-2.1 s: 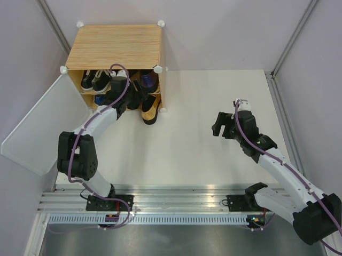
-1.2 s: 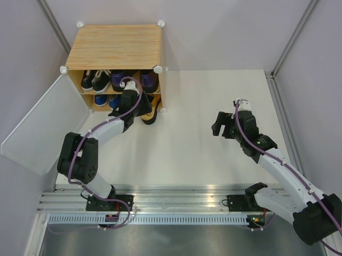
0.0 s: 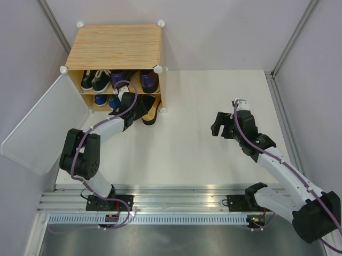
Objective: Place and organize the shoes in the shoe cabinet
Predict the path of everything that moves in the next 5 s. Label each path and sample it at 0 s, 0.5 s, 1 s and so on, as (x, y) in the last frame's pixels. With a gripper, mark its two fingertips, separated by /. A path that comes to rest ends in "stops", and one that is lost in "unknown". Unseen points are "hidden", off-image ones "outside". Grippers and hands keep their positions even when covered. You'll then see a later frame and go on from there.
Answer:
robot's left gripper: (135, 115)/(145, 110) (143, 108)/(143, 108) (141, 108)/(141, 108) (142, 107)/(142, 107) (141, 106)/(141, 106) (141, 104)/(141, 104) (141, 101)/(141, 101) (142, 99)/(142, 99) (143, 104)/(149, 98) (142, 100)/(149, 94) (142, 104)/(142, 104)

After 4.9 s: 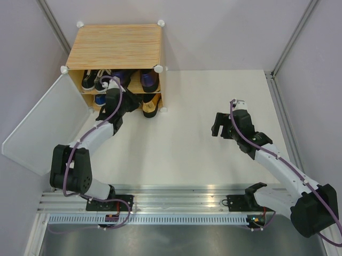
robot's left gripper: (142, 99)/(142, 98) (144, 120)/(144, 120) (148, 111)/(148, 111) (149, 107)/(149, 107) (144, 105)/(149, 102) (117, 85)/(127, 82) (53, 95)/(68, 88) (32, 100)/(32, 100) (33, 108)/(33, 108) (28, 101)/(28, 101) (28, 105)/(28, 105)
robot's right gripper: (213, 128)/(229, 129) (212, 128)/(228, 130) (212, 128)/(228, 130) (212, 129)/(228, 130) (212, 128)/(228, 130) (211, 127)/(226, 127) (209, 128)/(224, 128) (205, 131)/(220, 131) (204, 132)/(219, 132) stops

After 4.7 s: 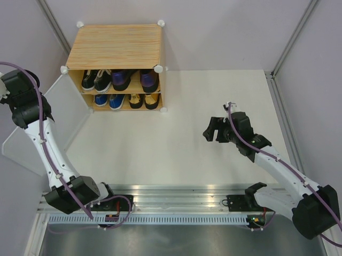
white translucent cabinet door: (48, 126) (50, 127) (64, 132) (97, 128) (116, 100) (117, 98) (118, 90) stops
robot's left gripper: (24, 99)/(24, 99) (29, 107)/(29, 107) (43, 108)/(43, 108) (83, 107)/(83, 107) (99, 107)/(99, 107) (126, 93)/(126, 93) (131, 86)/(132, 86) (112, 92)/(123, 87) (110, 116)/(124, 115) (111, 121)/(129, 119) (107, 122)/(126, 119)
robot's right gripper: (204, 133)/(219, 133) (203, 134)/(218, 134) (204, 133)/(219, 133) (205, 132)/(219, 132) (205, 132)/(220, 132) (205, 132)/(220, 131) (207, 131)/(222, 131) (207, 132)/(223, 132) (212, 123)/(230, 124) (223, 112)/(242, 116) (223, 113)/(242, 118)

